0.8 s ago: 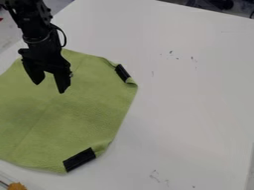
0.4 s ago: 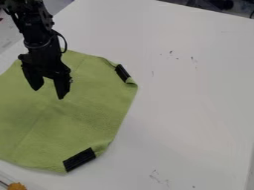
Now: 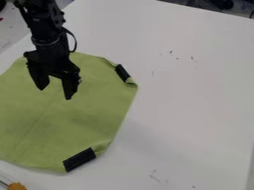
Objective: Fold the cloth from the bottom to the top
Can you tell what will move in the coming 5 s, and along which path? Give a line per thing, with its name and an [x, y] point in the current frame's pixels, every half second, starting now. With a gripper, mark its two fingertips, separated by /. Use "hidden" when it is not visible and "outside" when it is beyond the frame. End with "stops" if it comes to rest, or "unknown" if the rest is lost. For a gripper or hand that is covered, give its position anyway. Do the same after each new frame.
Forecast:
green cloth with black tabs: [58, 109] [58, 109] [58, 109] [58, 109] [58, 109] [58, 109] [59, 109] [58, 107] [55, 103] [53, 99] [52, 97]
black robot gripper: [41, 89]/[68, 99] [58, 120]/[88, 130] [76, 152]/[107, 162] [79, 162]/[112, 172] [73, 157]/[107, 168] [79, 157]/[101, 163] [84, 156]/[95, 158] [81, 146]/[87, 147] [72, 130]/[78, 130] [63, 114]/[68, 114] [57, 105]/[63, 104]

